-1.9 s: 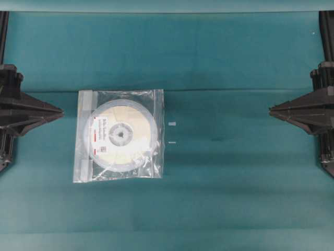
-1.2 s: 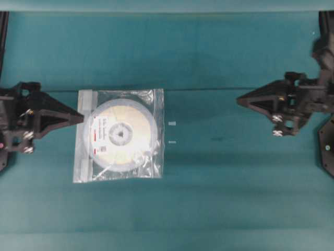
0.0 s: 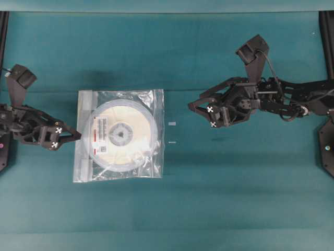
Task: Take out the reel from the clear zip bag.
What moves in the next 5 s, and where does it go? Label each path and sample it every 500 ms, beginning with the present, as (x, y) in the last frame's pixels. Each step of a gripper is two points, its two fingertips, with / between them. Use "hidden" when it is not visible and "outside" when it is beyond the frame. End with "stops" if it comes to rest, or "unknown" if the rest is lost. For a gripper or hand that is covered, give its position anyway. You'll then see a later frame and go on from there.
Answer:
left gripper: (81, 137)/(81, 135) (86, 135)/(85, 133) (88, 134)/(87, 133) (91, 132)/(89, 132) (89, 132)/(88, 131) stops
right gripper: (188, 106)/(190, 104) (188, 111)/(193, 108) (189, 113)/(196, 107) (189, 115)/(199, 107) (178, 126)/(186, 119) (165, 135)/(172, 128) (152, 135)/(159, 129) (147, 131)/(153, 127) (144, 130)/(149, 127) (141, 130)/(145, 128) (144, 130)/(147, 129)

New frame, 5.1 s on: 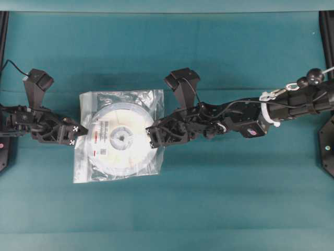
white round component reel: (122, 139) (134, 139) (155, 139) (174, 139) (187, 137) (198, 138) (203, 139) (206, 139) stops
right gripper: (146, 130)/(147, 129) (159, 129)/(161, 129) (182, 130)/(184, 130) (201, 132)/(203, 131) (213, 131)/(215, 130) (225, 133)/(227, 131) (230, 134)/(231, 132) (233, 134)/(234, 133) (233, 134)/(235, 133) (229, 136)/(237, 131) (229, 136)/(237, 131)

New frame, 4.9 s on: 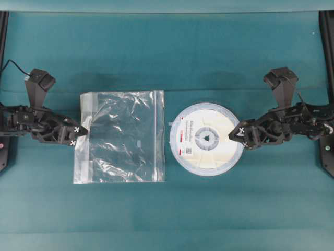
left gripper: (88, 132)/(87, 131) (97, 136)/(83, 129) (88, 134)/(80, 127) (78, 126)/(68, 115) (69, 122)/(63, 104) (66, 142)/(66, 116) (62, 141)/(63, 111) stops
right gripper: (229, 136)/(237, 131) (228, 138)/(237, 132) (230, 138)/(236, 133) (237, 138)/(237, 135) (248, 128)/(253, 115) (265, 129)/(265, 105) (266, 132)/(266, 106) stops

